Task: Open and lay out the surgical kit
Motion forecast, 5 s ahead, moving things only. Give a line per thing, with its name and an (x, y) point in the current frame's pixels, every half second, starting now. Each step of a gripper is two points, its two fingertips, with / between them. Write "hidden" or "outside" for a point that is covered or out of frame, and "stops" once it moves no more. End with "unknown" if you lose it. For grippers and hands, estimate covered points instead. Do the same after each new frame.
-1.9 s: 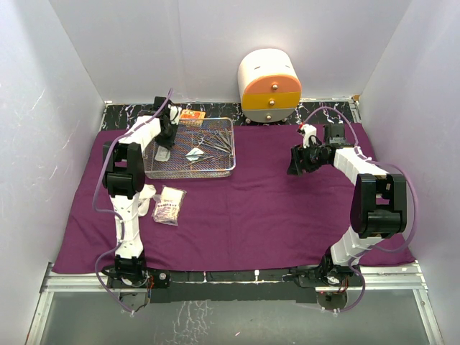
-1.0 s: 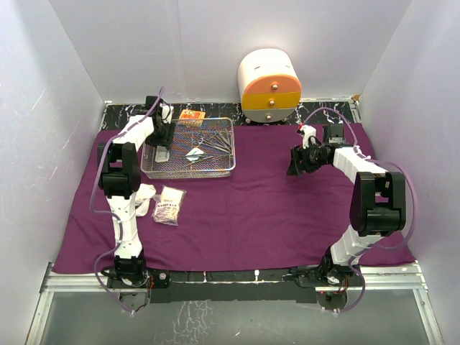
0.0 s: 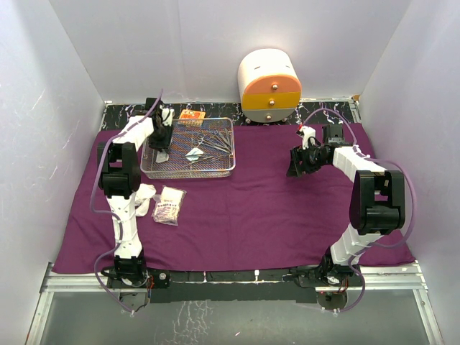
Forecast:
long white packet with green print: (164, 149) (164, 149) (161, 146) (168, 153) (175, 161) (181, 175) (187, 190) (194, 206) stops
robot's left gripper: (162, 151)/(168, 152) (163, 151)/(167, 151) (162, 147)/(163, 147) (161, 143)/(162, 143) (174, 150)/(175, 150) (185, 190)/(185, 191) (190, 201)/(191, 202) (193, 206)/(198, 209) (198, 192)/(205, 197) stops
robot's right gripper: (287, 174)/(299, 170) (287, 174)/(299, 170) (287, 175)/(299, 170) (288, 175)/(299, 170) (291, 171)/(303, 166) (298, 167)/(312, 161) (298, 168)/(311, 162) stops

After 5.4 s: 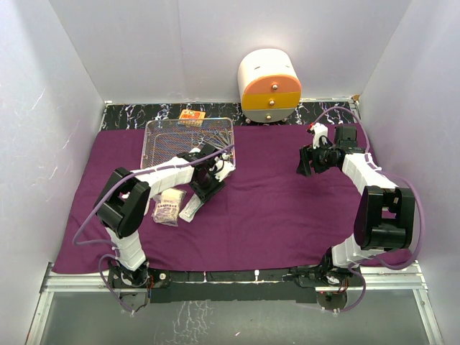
small white sachet: (195, 154) (195, 154) (195, 154) hidden hidden (195, 154) (195, 154) (195, 154) (194, 155) (189, 157) (185, 159)
robot's left gripper: (201, 194)/(207, 201) (198, 192)/(205, 199) (196, 190)/(203, 198) (199, 177)/(208, 185) (185, 147)/(197, 153) (187, 145)/(199, 150) (191, 145)/(202, 150) (192, 146)/(202, 151) (194, 146)/(200, 150) (187, 147)/(198, 152) (183, 154)/(194, 158)

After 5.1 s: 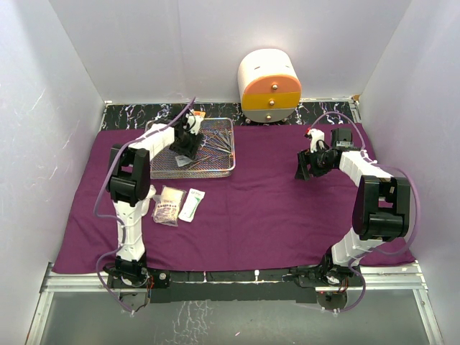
small white sachet: (184, 160) (179, 160) (174, 161) (174, 161) (174, 161) (174, 161) (175, 162) stops
robot's left gripper: (182, 154)/(193, 159) (171, 154)/(183, 158) (162, 149)/(178, 153) (164, 151)/(179, 159) (166, 155)/(178, 163) (167, 157)/(175, 162) (168, 159)/(171, 161) (170, 161)/(176, 164) (172, 159)/(184, 167) (170, 159)/(182, 168) (170, 160)/(179, 167)

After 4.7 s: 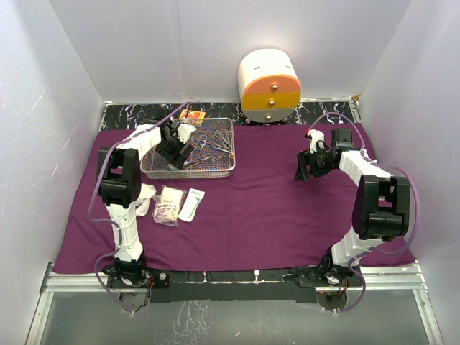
small white sachet: (177, 165) (179, 162) (177, 161) (174, 153) (181, 173) (187, 197) (193, 204) stops
robot's left gripper: (170, 159)/(181, 168) (171, 161)/(178, 167) (171, 163)/(176, 166) (168, 158)/(172, 160) (177, 168)/(182, 171) (180, 200)/(185, 203) (184, 206)/(190, 209) (188, 199)/(195, 203) (200, 199)/(206, 204) stops

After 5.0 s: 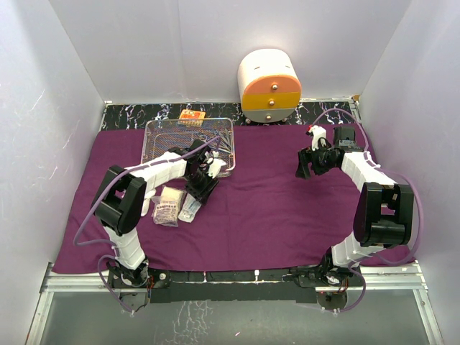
robot's left gripper: (199, 200)/(205, 204) (197, 197)/(203, 201) (196, 191)/(203, 197) (182, 157)/(196, 164) (181, 143)/(198, 148) (193, 150)/(201, 157) (190, 160)/(195, 166) (190, 163)/(192, 165) (187, 161)/(188, 162) (185, 146)/(185, 147) (207, 159)/(206, 161)
robot's right gripper: (296, 174)/(311, 168) (296, 175)/(311, 168) (296, 175)/(311, 168) (298, 162)/(314, 155) (293, 148)/(309, 141) (288, 158)/(302, 152) (287, 159)/(301, 153) (287, 159)/(301, 154) (287, 160)/(301, 155) (285, 161)/(299, 156) (261, 159)/(268, 155)

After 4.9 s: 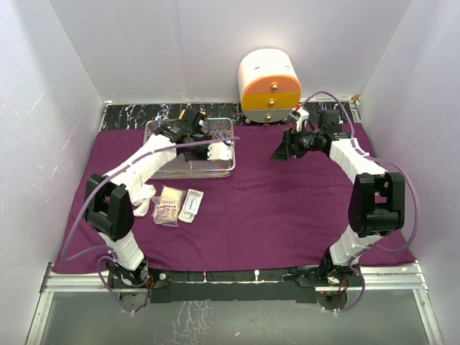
metal tweezers: (190, 165) hidden hidden hidden (233, 179) (236, 170) (241, 165) (240, 164) (241, 165) (240, 167) (240, 171)
robot's left gripper: (200, 154)/(199, 156) (216, 170)/(215, 172) (222, 175)/(221, 177) (222, 175)/(221, 177) (218, 164)/(217, 176) (214, 157)/(221, 170) (221, 159)/(228, 162) (225, 158)/(230, 160) (227, 163)/(232, 160) (230, 162)/(231, 161) (229, 164)/(230, 164)
robot's right gripper: (270, 157)/(279, 153) (242, 173)/(247, 168) (232, 186)/(234, 185) (232, 187)/(232, 187) (237, 183)/(237, 183) (243, 177)/(244, 176) (247, 173)/(248, 172) (246, 171)/(247, 170) (246, 172)/(247, 171) (246, 174)/(247, 172) (247, 178)/(248, 177)

